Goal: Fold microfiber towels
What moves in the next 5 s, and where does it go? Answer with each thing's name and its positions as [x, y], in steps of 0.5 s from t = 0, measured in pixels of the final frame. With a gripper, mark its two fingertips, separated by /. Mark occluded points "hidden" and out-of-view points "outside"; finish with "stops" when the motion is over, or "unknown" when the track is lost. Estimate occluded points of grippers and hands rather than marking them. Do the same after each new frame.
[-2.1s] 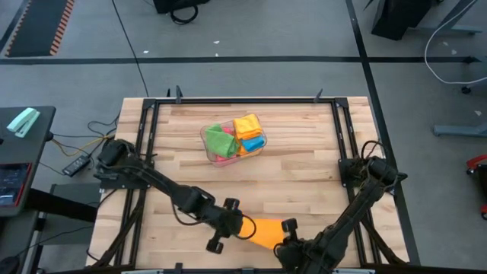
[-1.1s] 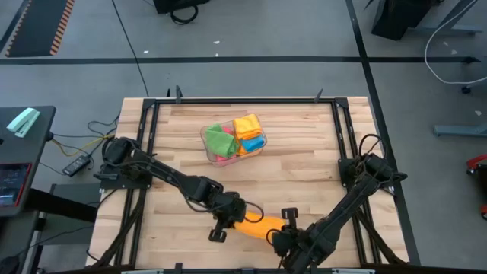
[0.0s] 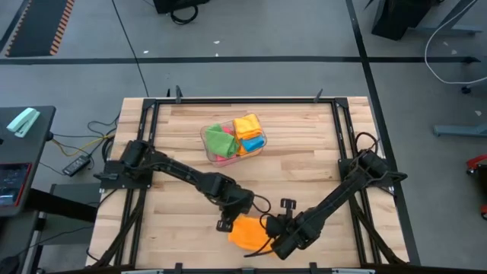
orange microfiber towel: [253, 234] [257, 216] [259, 209] [262, 205] [265, 201] [268, 200] [271, 212] [274, 224] [277, 235] [278, 234] [278, 208]
robot's left gripper: [234, 219]/[233, 219] [238, 199]/[238, 199] [240, 195]/[240, 197] [241, 204]/[241, 206] [244, 194]/[244, 195] [246, 193]/[245, 195] [254, 201]/[253, 202] [253, 205]/[253, 206] [260, 239]/[259, 240] [260, 229]/[260, 230] [260, 199]/[260, 199]
robot's right gripper: [278, 225]/[278, 224] [282, 206]/[282, 205] [282, 198]/[282, 197] [285, 206]/[285, 205] [287, 190]/[287, 189] [289, 184]/[289, 184] [288, 193]/[288, 192] [291, 192]/[291, 191] [304, 235]/[303, 234] [299, 219]/[299, 219] [296, 189]/[296, 188]

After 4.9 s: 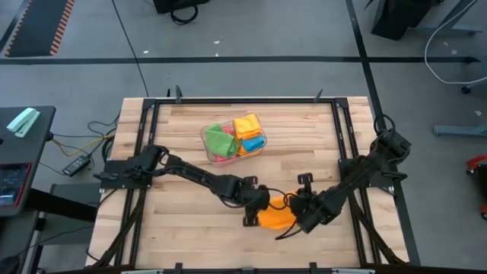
orange microfiber towel: [277, 212] [280, 193] [282, 203] [287, 211] [290, 212] [283, 201] [279, 195] [285, 194] [287, 199] [287, 202] [287, 205]
robot's left gripper: [260, 204]/[260, 205] [259, 182]/[259, 183] [262, 195]/[262, 196] [266, 212]/[266, 213] [274, 219]/[273, 222] [276, 228]/[274, 233] [274, 212]/[274, 214] [269, 201]/[269, 201] stops
robot's right gripper: [297, 193]/[297, 193] [297, 179]/[297, 179] [299, 192]/[299, 191] [301, 204]/[301, 203] [303, 203]/[303, 202] [299, 194]/[299, 193] [294, 187]/[294, 186] [299, 193]/[299, 193] [307, 201]/[307, 201] [306, 212]/[306, 211] [301, 221]/[301, 220]

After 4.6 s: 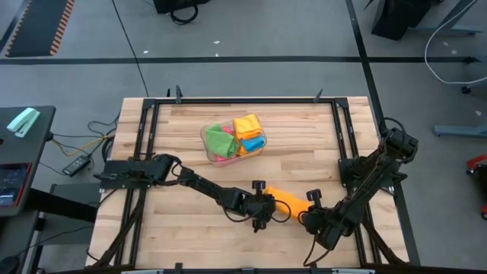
robot's left gripper: [269, 201]/[269, 201] [269, 201]/[269, 202] [272, 210]/[272, 211] [280, 197]/[280, 199] [277, 196]/[277, 197] [277, 199]/[276, 200] [276, 199]/[276, 200] [281, 205]/[281, 209] [268, 196]/[268, 199] [259, 186]/[258, 189] [280, 188]/[280, 190]
robot's right gripper: [305, 213]/[305, 212] [301, 220]/[301, 219] [301, 218]/[301, 217] [300, 217]/[300, 216] [300, 224]/[299, 220] [297, 227]/[296, 217] [293, 218]/[292, 211] stops

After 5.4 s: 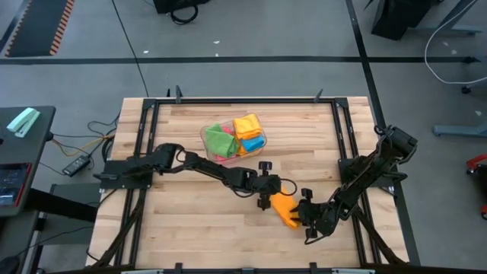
robot's left gripper: [274, 181]/[274, 182] [273, 178]/[273, 179] [269, 186]/[269, 187] [268, 186]/[267, 187] [267, 186]/[267, 186] [266, 186]/[266, 187] [266, 186]/[266, 187] [267, 188]/[267, 189] [280, 200]/[280, 202] [285, 210]/[285, 211] [285, 217]/[285, 217]
robot's right gripper: [292, 219]/[292, 212] [292, 219]/[291, 212] [293, 227]/[291, 219] [295, 230]/[292, 218] [297, 228]/[294, 217] [298, 229]/[296, 219] [299, 223]/[296, 214] [298, 219]/[297, 218] [297, 226]/[297, 225] [294, 226]/[294, 225] [292, 224]/[291, 223]

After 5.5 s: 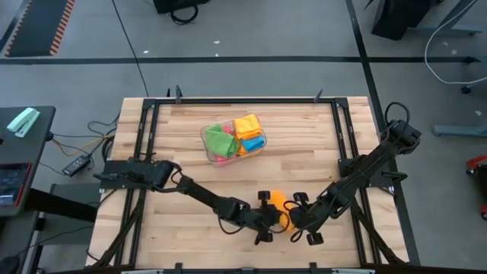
robot's left gripper: [282, 215]/[282, 215] [279, 214]/[279, 214] [279, 214]/[279, 215] [278, 216]/[278, 217] [276, 217]/[276, 219] [273, 221]/[273, 222] [280, 219]/[278, 229] [277, 209]/[272, 222] [273, 200]/[271, 208] [272, 204]/[271, 206] [271, 206]/[271, 209]
robot's right gripper: [295, 226]/[294, 225] [291, 224]/[291, 223] [285, 209]/[284, 208] [278, 203]/[278, 202] [277, 200]/[276, 196] [277, 200]/[275, 193] [276, 200]/[275, 191] [276, 200]/[274, 191] [276, 202]/[274, 193] [283, 197]/[280, 188] [283, 213]/[279, 200]

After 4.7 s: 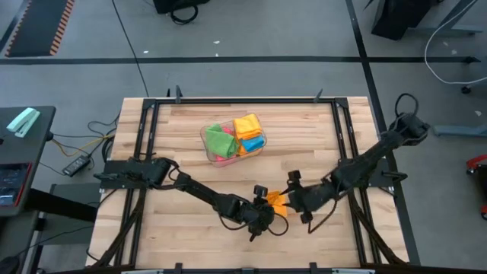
orange microfiber towel: [276, 203] [277, 201] [277, 200] [280, 197] [284, 190] [287, 185] [288, 185] [288, 184] [279, 174] [264, 156] [227, 134]
robot's left gripper: [271, 205]/[270, 209] [271, 205]/[271, 208] [273, 199]/[274, 202] [275, 196]/[276, 202] [280, 183]/[282, 199] [290, 171]/[293, 194] [289, 171]/[290, 192] [289, 176]/[290, 187] [284, 178]/[285, 181] [265, 157]/[266, 159] [227, 128]/[227, 131]
robot's right gripper: [283, 204]/[280, 194] [281, 215]/[277, 198] [279, 208]/[277, 190] [277, 200]/[277, 194] [284, 190]/[284, 187] [284, 186]/[284, 183] [283, 185]/[283, 182] [283, 186]/[283, 183] [288, 189]/[287, 177] [295, 185]/[295, 171] [291, 186]/[292, 172]

